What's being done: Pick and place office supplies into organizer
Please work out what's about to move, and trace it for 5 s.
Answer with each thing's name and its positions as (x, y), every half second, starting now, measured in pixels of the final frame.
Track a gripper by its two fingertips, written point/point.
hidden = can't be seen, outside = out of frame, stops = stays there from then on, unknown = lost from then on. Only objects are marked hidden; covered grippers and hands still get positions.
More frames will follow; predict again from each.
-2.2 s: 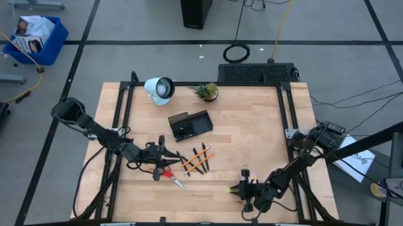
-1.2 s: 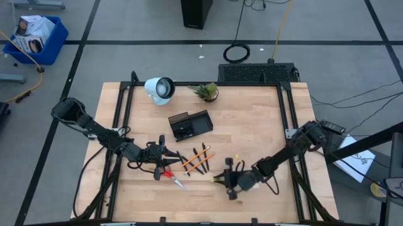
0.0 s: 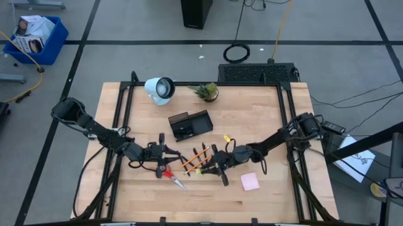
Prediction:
small yellow eraser: (199, 171) (194, 158) (189, 147) (185, 136) stops
robot's left gripper: (181, 155)/(181, 158) (181, 154)/(181, 158) (177, 154)/(177, 158) (170, 155)/(169, 159) (169, 157)/(168, 161) (169, 158)/(167, 162) (172, 162)/(171, 165) (175, 161)/(174, 165) (177, 158)/(177, 161) stops
robot's right gripper: (200, 171)/(200, 169) (198, 160)/(197, 157) (190, 148)/(190, 145) (186, 136)/(187, 134) (184, 131)/(184, 130) (183, 133)/(184, 129) (185, 149)/(185, 142) (210, 179)/(210, 172) (242, 198)/(241, 191) (244, 206)/(243, 200) (249, 192)/(250, 186)

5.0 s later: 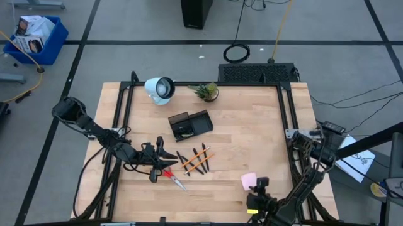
pink sticky note pad: (250, 181) (250, 181) (250, 180) (250, 178) (242, 173) (231, 158) (215, 143) (208, 131) (205, 124) (203, 121) (201, 121)
robot's right gripper: (249, 192)/(250, 186) (246, 190)/(246, 185) (247, 185)/(247, 181) (246, 183)/(246, 183) (238, 178)/(238, 178) (227, 162)/(227, 162) (211, 148)/(211, 148) (205, 135)/(205, 135) (201, 129)/(201, 129) (200, 124)/(200, 124) (199, 125)/(199, 125)

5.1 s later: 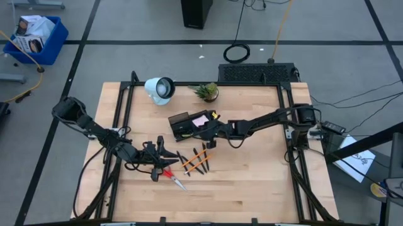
orange pencil: (199, 164) (199, 164) (199, 164) (199, 164) (199, 164) (199, 164) (199, 164) (199, 164) (198, 162) (194, 159) (190, 154)
robot's left gripper: (179, 157)/(179, 160) (179, 157)/(179, 160) (179, 157)/(179, 161) (179, 152)/(179, 155) (179, 152)/(179, 155) (179, 152)/(179, 155) (179, 152)/(179, 155) (179, 152)/(179, 155) (179, 152)/(179, 155) (179, 152)/(179, 155) (176, 138)/(177, 141)
robot's right gripper: (199, 126)/(199, 126) (197, 131)/(197, 126) (207, 163)/(205, 157) (214, 160)/(212, 156) (213, 157)/(211, 152) (213, 158)/(211, 153) (211, 159)/(209, 154) (211, 158)/(209, 155) (212, 157)/(212, 156) (207, 157)/(207, 156) (200, 154)/(200, 153)

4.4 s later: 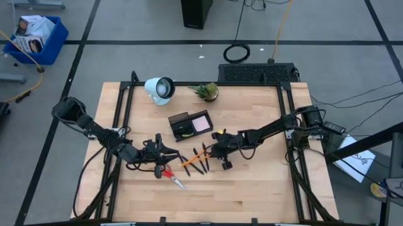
orange pencil: (195, 160) (191, 155) (187, 150) (186, 149) (183, 151) (181, 149) (181, 147) (180, 146) (179, 144) (174, 137) (173, 124)
robot's left gripper: (179, 152)/(179, 155) (176, 139)/(177, 142) (167, 139)/(169, 147) (164, 140)/(168, 148) (169, 144)/(171, 152) (171, 141)/(173, 148) (172, 140)/(174, 145) (174, 144)/(174, 144) (173, 143)/(174, 144) (172, 137)/(172, 137) (170, 121)/(171, 122)
robot's right gripper: (209, 157)/(208, 156) (201, 156)/(201, 155) (200, 152)/(200, 151) (197, 152)/(197, 151) (196, 154)/(196, 152) (195, 153)/(195, 151) (195, 152)/(195, 151) (196, 152)/(195, 151) (199, 155)/(198, 150) (207, 155)/(206, 150) (207, 157)/(207, 152)

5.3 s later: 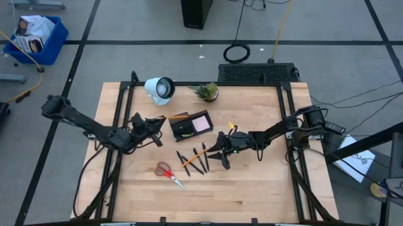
orange pencil: (171, 117) (171, 115) (174, 119) (174, 123) stops
robot's left gripper: (165, 117)/(166, 117) (168, 111)/(169, 112) (174, 112)/(175, 113) (176, 111)/(180, 115) (180, 133)/(182, 139) (175, 145)/(176, 151) stops
robot's right gripper: (207, 157)/(207, 152) (207, 156)/(207, 152) (207, 156)/(207, 152) (208, 158)/(207, 154) (212, 157)/(211, 152) (211, 149)/(209, 144) (209, 151)/(207, 146) (209, 151)/(207, 146) (208, 150)/(207, 145) (208, 148)/(207, 147) (208, 152)/(208, 151)

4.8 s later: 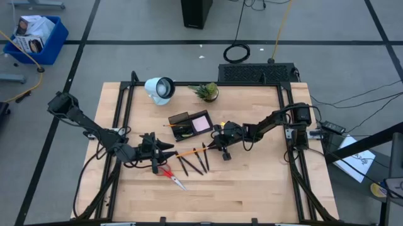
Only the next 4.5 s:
orange pencil: (193, 152) (192, 161) (193, 166) (193, 170) stops
robot's left gripper: (175, 146)/(176, 152) (176, 155)/(176, 160) (172, 165)/(173, 167) (178, 171)/(179, 173) (181, 174)/(182, 176) (182, 176)/(183, 178) (186, 178)/(187, 181) stops
robot's right gripper: (208, 148)/(207, 147) (207, 157)/(207, 156) (210, 165)/(210, 164) (210, 164)/(210, 163) (210, 164)/(210, 163) (210, 161)/(210, 161) (210, 161)/(209, 160) (210, 163)/(210, 163) (210, 164)/(210, 162) (211, 161)/(210, 158)

